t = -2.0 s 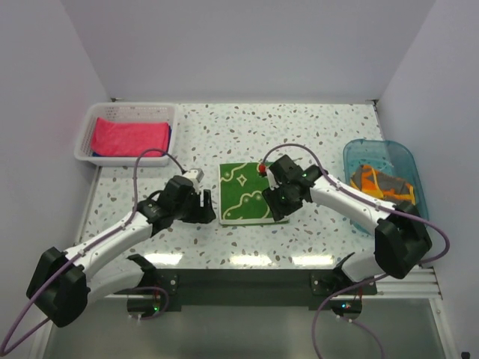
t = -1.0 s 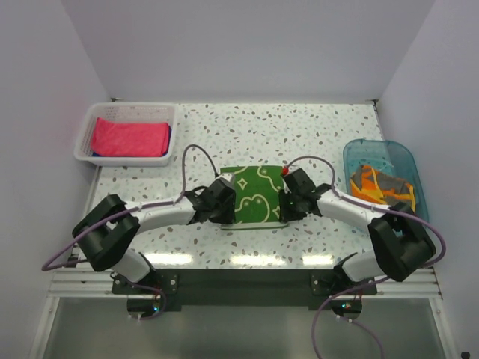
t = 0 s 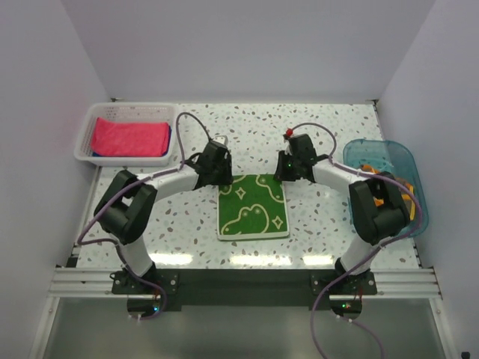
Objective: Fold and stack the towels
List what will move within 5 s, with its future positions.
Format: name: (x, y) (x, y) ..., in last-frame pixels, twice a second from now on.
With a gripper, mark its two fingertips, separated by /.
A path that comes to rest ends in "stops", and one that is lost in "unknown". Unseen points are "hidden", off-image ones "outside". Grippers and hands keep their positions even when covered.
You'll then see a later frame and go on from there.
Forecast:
green patterned towel: (253, 206) (253, 206) (252, 206) (252, 206) (252, 206) (252, 206) (252, 206) (252, 206) (252, 204) (251, 192) (248, 188)
robot's left gripper: (223, 179)/(232, 179) (218, 179)/(230, 180) (210, 155)/(224, 163) (215, 160)/(225, 169) (217, 162)/(226, 171) (220, 169)/(227, 176) (220, 173)/(225, 178) (220, 176)/(224, 181) (221, 176)/(221, 176) (219, 163)/(219, 163) (216, 165)/(216, 165)
robot's right gripper: (274, 178)/(276, 178) (278, 179)/(281, 179) (277, 164)/(285, 158) (277, 174)/(281, 169) (278, 177)/(279, 176) (278, 177)/(278, 177) (278, 177)/(278, 177) (279, 177)/(279, 177) (279, 176)/(279, 176) (280, 159)/(280, 159) (281, 162)/(281, 162)

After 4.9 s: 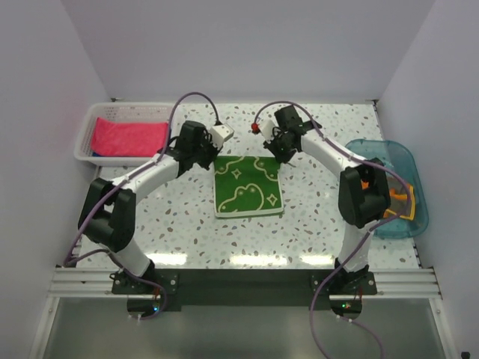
green patterned towel: (248, 186) (250, 195) (250, 199) (250, 200) (250, 201) (249, 202) (250, 203) (249, 203) (250, 204) (250, 207) (247, 208)
robot's left gripper: (215, 158)/(215, 158) (219, 177)/(219, 177) (216, 190)/(216, 190) (216, 200)/(216, 200) (215, 201)/(215, 201) (216, 208)/(216, 208) (209, 214)/(219, 219) (215, 195)/(224, 197) (220, 216)/(225, 217) (219, 219)/(223, 219) (216, 221)/(221, 221)
robot's right gripper: (279, 160)/(279, 160) (285, 171)/(285, 171) (283, 192)/(283, 192) (283, 198)/(283, 198) (282, 201)/(282, 201) (283, 206)/(283, 206) (281, 216)/(286, 212) (272, 202)/(277, 200) (273, 214)/(279, 213) stops

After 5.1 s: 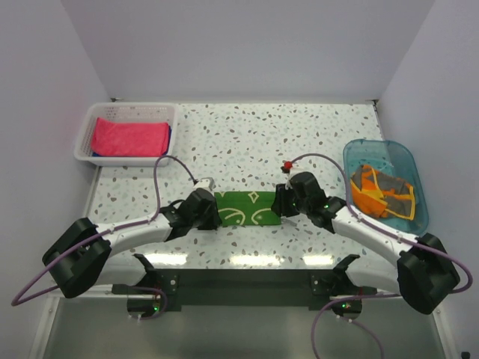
green patterned towel: (247, 209) (247, 209) (255, 205) (255, 205) (254, 205) (253, 205) (251, 206) (249, 207) (249, 207) (249, 207) (242, 198)
robot's left gripper: (216, 221)/(221, 221) (215, 223)/(220, 222) (208, 216)/(230, 215) (165, 191)/(188, 183) (157, 194)/(180, 187) (154, 195)/(177, 187) (174, 203)/(194, 194) (202, 210)/(219, 199) (213, 212)/(228, 200) (222, 210)/(225, 208) (221, 203)/(221, 203)
robot's right gripper: (272, 208)/(278, 207) (274, 219)/(277, 218) (276, 208)/(285, 206) (228, 218)/(242, 206) (219, 224)/(229, 214) (223, 219)/(225, 218) (224, 218)/(224, 218) (221, 215)/(221, 215) (221, 216)/(221, 216) (220, 218)/(220, 218) (213, 223)/(231, 209)

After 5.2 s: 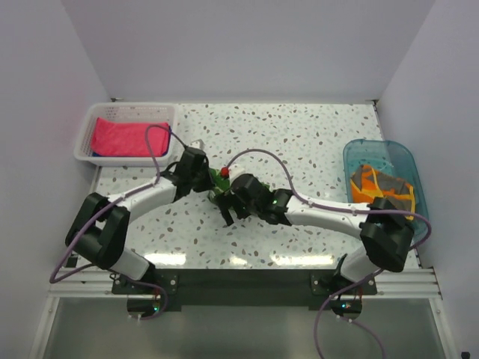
green patterned towel: (238, 193) (179, 136) (161, 127) (141, 135) (137, 137) stops
grey and orange towel: (382, 192) (382, 192) (382, 192) (382, 192) (382, 192) (382, 192) (382, 192) (382, 192) (372, 184) (327, 141) (244, 200)
robot's left gripper: (215, 184)/(215, 184) (166, 128)/(166, 128) (137, 118)/(137, 118) (122, 128)/(122, 128) (103, 123)/(121, 125) (107, 132)/(133, 130) (166, 164)/(192, 166) (168, 186)/(192, 189) stops
robot's right gripper: (223, 214)/(243, 200) (258, 207)/(281, 194) (265, 210)/(287, 196) (261, 207)/(282, 192) (264, 206)/(285, 191) (292, 176)/(319, 171) (364, 163)/(387, 177) (367, 179)/(384, 196) (367, 189)/(367, 189) (344, 123)/(344, 123) (247, 189)/(263, 182)

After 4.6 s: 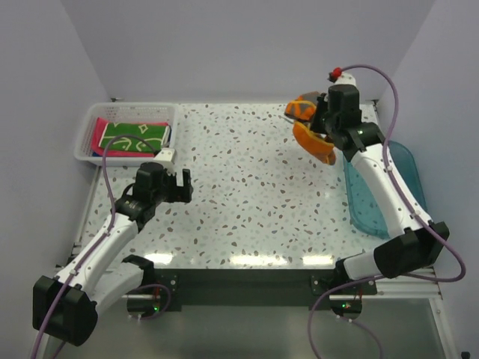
grey and orange towel: (314, 129) (235, 212) (235, 212) (235, 212) (235, 211) (243, 202) (256, 190) (258, 188) (257, 188) (252, 191) (241, 198)
robot's left gripper: (167, 186)/(192, 188) (167, 186)/(192, 188) (190, 189)/(213, 191) (200, 194)/(223, 195) (197, 198)/(212, 197) (180, 208)/(195, 206) (169, 218)/(191, 213) (203, 175)/(224, 175) (228, 181)/(244, 184) (211, 203)/(225, 202) (200, 219)/(215, 216)
robot's right gripper: (312, 119)/(312, 119) (253, 204)/(269, 196) (268, 201)/(280, 197) (265, 202)/(276, 199) (272, 204)/(278, 202) (286, 186)/(286, 186) (287, 155)/(291, 155) (280, 180)/(289, 179) (281, 192)/(291, 191) (276, 193)/(285, 190) (289, 182)/(297, 180)

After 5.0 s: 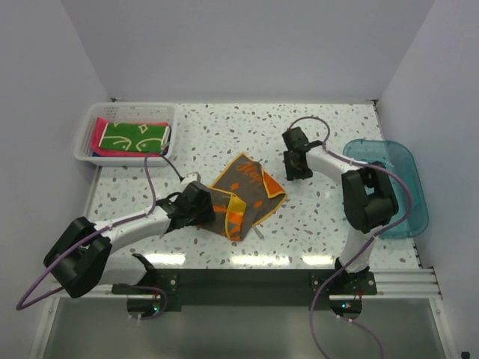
grey and orange towel: (240, 198) (239, 199) (238, 201) (237, 203) (235, 204) (232, 206) (233, 209) (234, 212) stops
robot's left gripper: (200, 219)/(214, 216) (200, 223)/(215, 219) (199, 225)/(214, 221) (197, 227)/(212, 223) (191, 225)/(213, 221) (213, 187)/(230, 189) (214, 193)/(227, 194) (206, 211)/(225, 208) (194, 168)/(214, 171) (200, 161)/(218, 167) (199, 163)/(216, 169)
robot's right gripper: (292, 179)/(301, 178) (258, 183)/(267, 180) (256, 188)/(267, 181) (281, 174)/(293, 168) (285, 168)/(295, 166) (268, 187)/(271, 186) (269, 192)/(272, 191) (264, 179)/(270, 176) (272, 167)/(279, 163) (268, 174)/(274, 169) (270, 173)/(270, 173)

